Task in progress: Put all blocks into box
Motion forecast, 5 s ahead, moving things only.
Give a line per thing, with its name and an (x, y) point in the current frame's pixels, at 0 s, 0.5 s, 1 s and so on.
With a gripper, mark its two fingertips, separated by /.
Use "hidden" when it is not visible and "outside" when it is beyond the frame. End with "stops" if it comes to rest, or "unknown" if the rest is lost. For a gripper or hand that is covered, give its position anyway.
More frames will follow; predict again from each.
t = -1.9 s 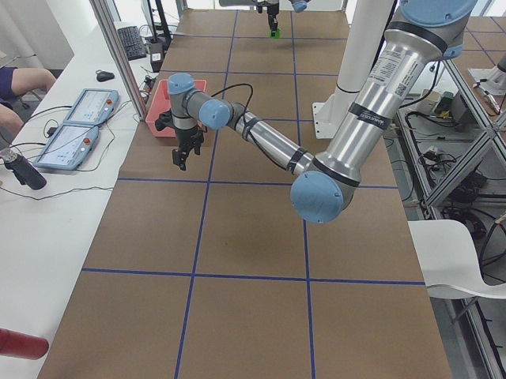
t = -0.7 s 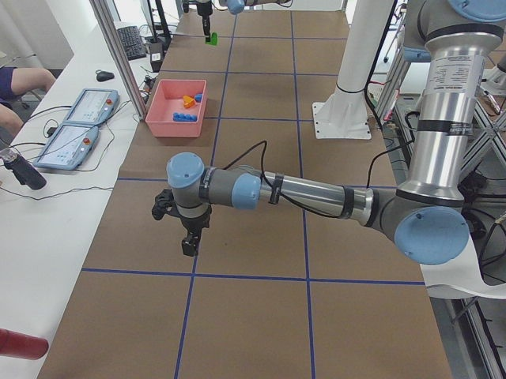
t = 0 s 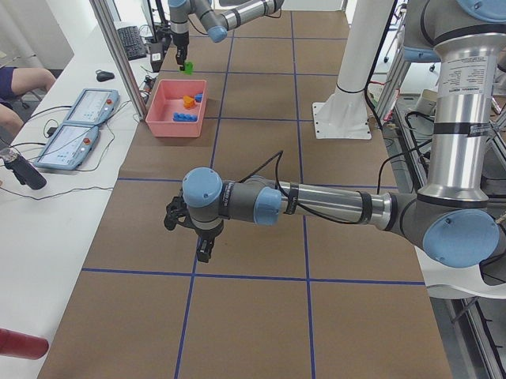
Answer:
green block: (187, 68) (189, 90) (190, 104) stops
robot's left gripper: (208, 256)/(216, 228) (206, 253)/(214, 226) (205, 253)/(214, 226) (206, 253)/(215, 226) (211, 263)/(219, 236) (230, 279)/(237, 251) (238, 281)/(245, 252) (233, 276)/(241, 248) (232, 273)/(241, 246) (234, 269)/(242, 241) (235, 267)/(243, 239)
robot's right gripper: (184, 70)/(186, 66) (182, 94)/(184, 90) (183, 99)/(188, 91) (181, 92)/(186, 82) (184, 70)/(189, 60) (196, 44)/(199, 36) (219, 22)/(219, 15) (245, 13)/(244, 7) (261, 9)/(259, 2) stops

